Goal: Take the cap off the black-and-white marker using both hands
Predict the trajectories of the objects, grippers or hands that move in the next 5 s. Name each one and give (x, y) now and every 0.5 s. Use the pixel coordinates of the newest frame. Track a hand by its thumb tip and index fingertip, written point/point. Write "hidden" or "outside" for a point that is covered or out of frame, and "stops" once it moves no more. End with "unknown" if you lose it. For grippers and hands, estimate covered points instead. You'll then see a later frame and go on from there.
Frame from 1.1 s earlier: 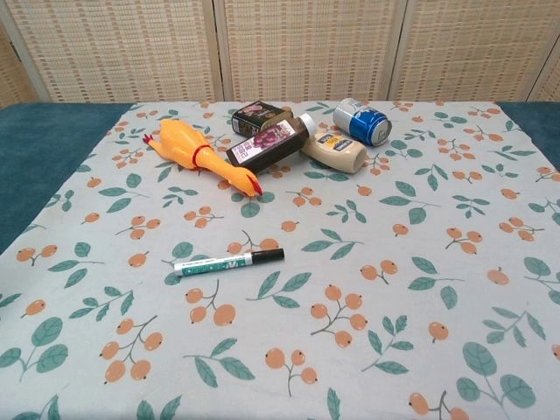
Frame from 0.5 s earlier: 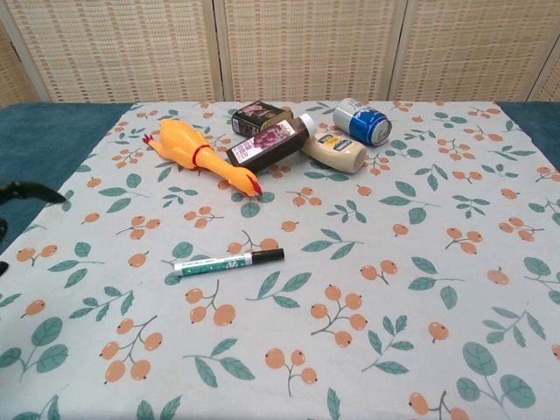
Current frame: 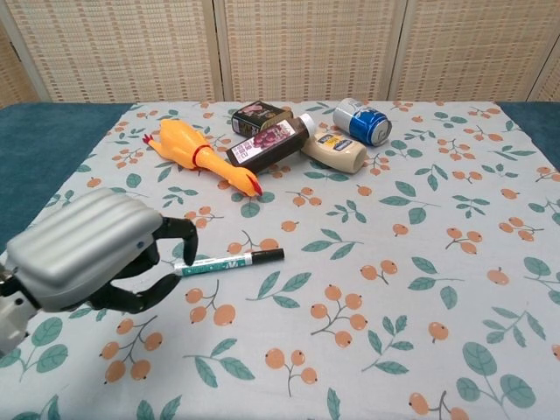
white and green marker: (219, 263) (219, 263) (219, 266) (210, 269) (212, 266) (223, 256) (233, 246) (257, 249) (270, 244) (267, 239) (261, 237)
black marker cap: (268, 256) (268, 256) (268, 258) (260, 275) (260, 280) (272, 276) (290, 259) (319, 260) (333, 255) (331, 248) (325, 242)
left robot hand: (177, 277)/(189, 262) (209, 274)/(226, 251) (207, 275)/(221, 255) (202, 276)/(212, 261) (203, 272)/(213, 258) (212, 262)/(223, 247) (224, 254)/(233, 237) (249, 256)/(257, 240) (261, 252)/(269, 235) (260, 248)/(267, 230) (255, 246)/(262, 229)
right robot hand: outside outside outside outside outside outside (445, 260)/(425, 218) (389, 257)/(376, 224) (347, 262)/(337, 239) (330, 257)/(321, 242) (321, 250)/(314, 237)

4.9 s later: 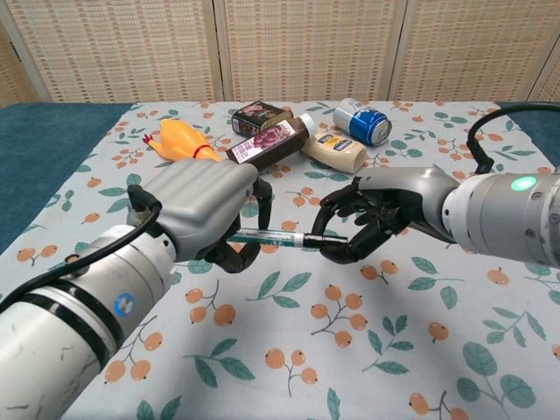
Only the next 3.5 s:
white and green marker: (262, 237) (258, 238) (258, 236) (247, 229) (239, 251) (241, 267) (245, 265) (245, 263)
black marker cap: (326, 242) (321, 242) (322, 238) (359, 224) (398, 233) (402, 263) (393, 278) (393, 278)
left robot hand: (255, 246)/(263, 229) (254, 247)/(261, 230) (254, 246)/(261, 229) (236, 237)/(244, 221) (226, 259)/(235, 244) (228, 276)/(243, 252) (224, 275)/(253, 219) (88, 235)/(112, 164)
right robot hand: (322, 250)/(315, 237) (316, 249)/(310, 238) (317, 245)/(311, 235) (356, 229)/(345, 222) (396, 238)/(384, 231) (410, 256)/(388, 229) (437, 231)/(402, 187) outside

